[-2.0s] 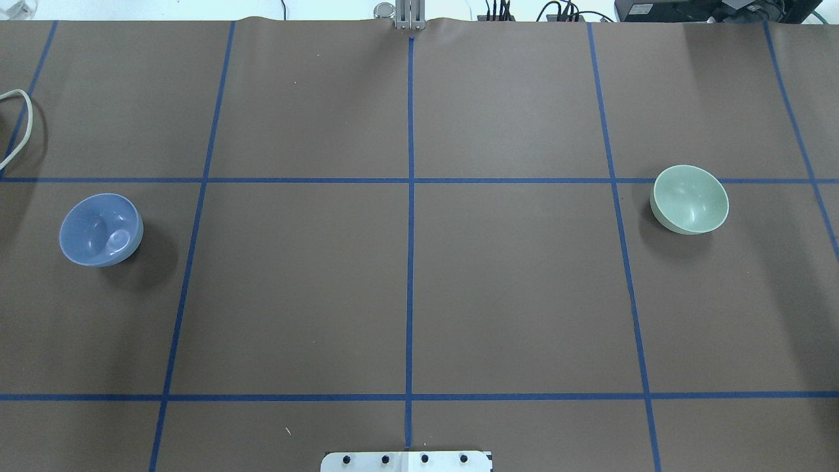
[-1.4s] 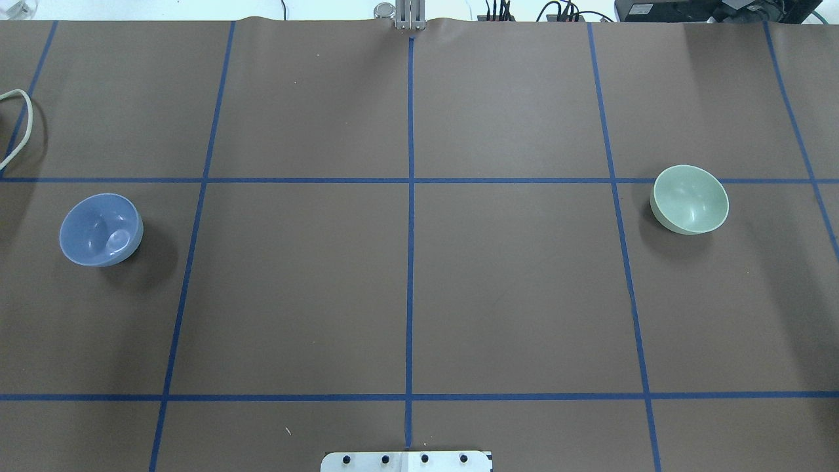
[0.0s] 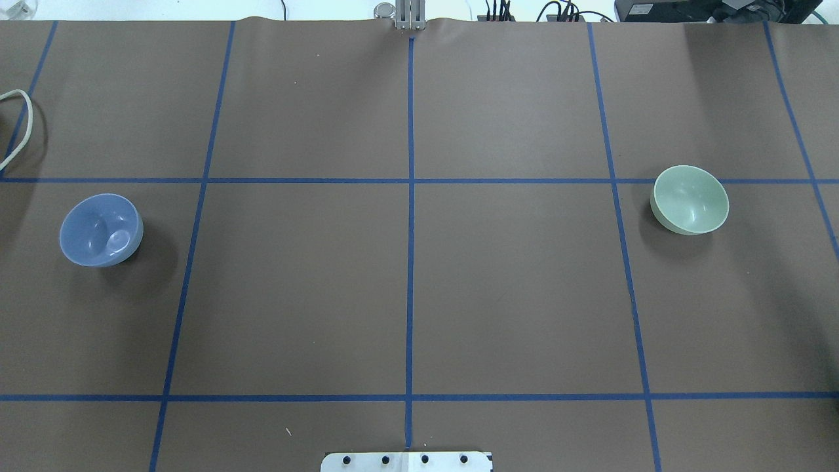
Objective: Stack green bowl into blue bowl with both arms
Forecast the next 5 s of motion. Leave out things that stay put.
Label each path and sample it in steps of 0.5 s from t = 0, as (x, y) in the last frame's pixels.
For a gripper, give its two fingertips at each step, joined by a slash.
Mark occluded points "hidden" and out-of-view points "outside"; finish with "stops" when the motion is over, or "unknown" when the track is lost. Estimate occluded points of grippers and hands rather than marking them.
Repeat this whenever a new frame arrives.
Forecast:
blue bowl: (101, 231) (101, 231) (101, 231) (108, 232) (137, 222) (243, 190) (312, 208) (377, 233) (416, 249) (409, 249) (409, 249)
robot's left gripper: outside outside/(30, 192) (47, 215)/(90, 221) (81, 223)/(92, 225) (111, 217)/(113, 218) (201, 189)/(203, 189) (333, 225)/(335, 225) (382, 250)/(384, 250) (380, 251)/(383, 251) (364, 248)/(379, 248) (320, 210)/(368, 210)
robot's right gripper: outside (788, 175)/(838, 162) (781, 180)/(831, 166) (780, 180)/(830, 166) (780, 179)/(830, 165) (780, 179)/(830, 165) (779, 179)/(829, 165) (777, 177)/(827, 163) stops

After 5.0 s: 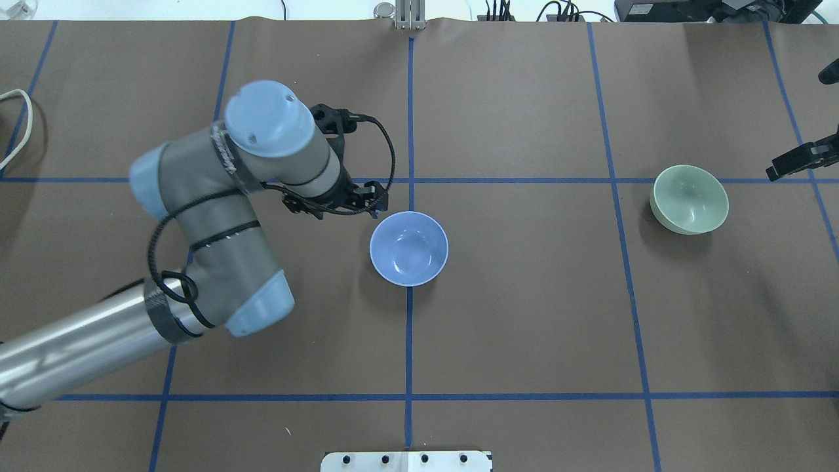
green bowl: (690, 201) (690, 201) (690, 201) (690, 201) (690, 201) (690, 201) (690, 201) (686, 203) (690, 199) (657, 164) (538, 170)
robot's left gripper: (327, 215)/(373, 215) (173, 121)/(226, 130) outside outside outside outside outside outside outside outside outside
robot's right gripper: (773, 174)/(822, 160) (758, 173)/(805, 157) (768, 186)/(812, 165) (767, 186)/(810, 164) (757, 177)/(800, 157) (724, 173)/(762, 155) (701, 194)/(732, 177) (704, 193)/(714, 187) (716, 186)/(717, 185) (687, 156)/(689, 156) (568, 170)/(570, 170)

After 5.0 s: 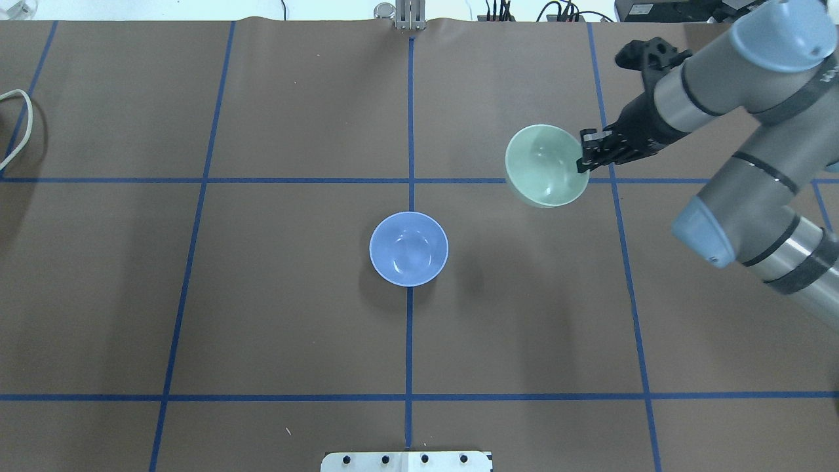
green bowl: (547, 167) (434, 207) (401, 232) (405, 233) (404, 234) (405, 239) (408, 243) stops
robot's right gripper: (577, 168)/(580, 168) (468, 213)/(470, 214) (441, 233)/(444, 233) (443, 235)/(445, 235) (443, 236)/(445, 236) (441, 240)/(444, 240) (446, 244)/(449, 244) (446, 244)/(450, 244) (432, 232)/(460, 234) (499, 148)/(550, 152) (671, 95)/(722, 88)

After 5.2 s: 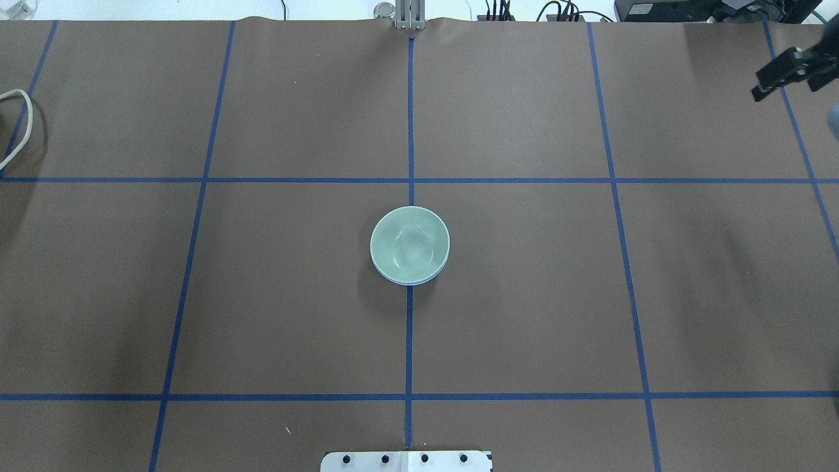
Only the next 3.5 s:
robot's right gripper: (760, 97)/(812, 87) outside outside outside stops

